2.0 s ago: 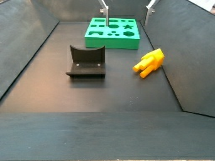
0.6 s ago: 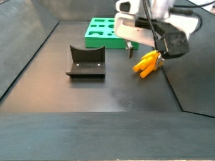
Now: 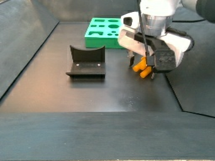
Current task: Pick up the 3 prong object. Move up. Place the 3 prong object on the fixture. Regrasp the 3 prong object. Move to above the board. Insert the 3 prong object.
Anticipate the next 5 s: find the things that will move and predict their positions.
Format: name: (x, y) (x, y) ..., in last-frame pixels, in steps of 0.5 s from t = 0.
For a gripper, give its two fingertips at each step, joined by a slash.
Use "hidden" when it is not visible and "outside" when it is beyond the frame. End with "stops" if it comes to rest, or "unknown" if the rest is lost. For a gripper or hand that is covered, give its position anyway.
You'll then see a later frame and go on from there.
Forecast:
orange three-prong object: (150, 62) (150, 62) (149, 61) (151, 59) (153, 49) (157, 37) (162, 20) (158, 13) (144, 15) (130, 17) (116, 15)
gripper: (131, 66)/(151, 76) (136, 70)/(145, 74) (136, 68)/(145, 73) (138, 67)/(147, 72) (139, 57)/(149, 62) (141, 46)/(151, 50) (145, 28)/(157, 32) (144, 22)/(157, 25) (132, 27)/(145, 28) (120, 29)/(134, 29) (107, 26)/(121, 27)

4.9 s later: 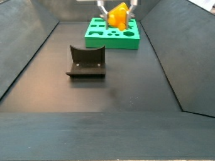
orange three-prong object: (119, 16) (107, 9) (97, 7) (87, 7) (86, 23) (87, 41) (86, 53) (85, 55) stops
gripper: (110, 28)/(123, 28) (99, 23)/(113, 23) (89, 21)/(103, 21) (79, 21)/(93, 21) (81, 38)/(94, 38) (82, 55)/(93, 55) (82, 67)/(92, 66) (73, 62)/(98, 61) (70, 45)/(97, 45) (69, 26)/(96, 24) (70, 5)/(98, 3)

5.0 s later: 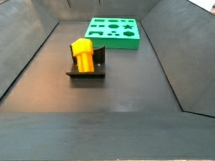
orange three-prong object: (84, 54) (84, 54) (84, 54) (84, 54) (84, 54) (84, 54) (84, 54) (86, 55) (86, 55) (88, 53) (88, 36)
gripper: (70, 5)/(98, 3) (70, 7)/(98, 4) (70, 7)/(99, 5) (70, 6)/(100, 4) (70, 4)/(100, 3) (71, 8)/(101, 6) (75, 31)/(102, 28) (76, 46)/(101, 44) (76, 55)/(100, 53) (83, 54)/(94, 53) (83, 36)/(95, 35)

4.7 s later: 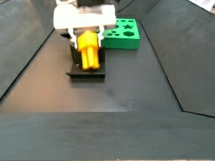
orange three-prong object: (89, 49) (87, 27) (86, 6) hidden hidden hidden hidden hidden hidden hidden (114, 2)
gripper: (84, 48)/(95, 47) (82, 26)/(94, 25) (78, 1)/(92, 2) outside outside outside outside outside outside outside outside

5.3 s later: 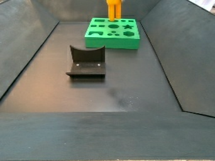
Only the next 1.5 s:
orange three-prong object: (114, 5) (116, 16) (113, 21) (115, 26)
gripper: outside/(118, 0) (113, 12)/(119, 14) (113, 16)/(117, 18) (116, 21)/(119, 24)

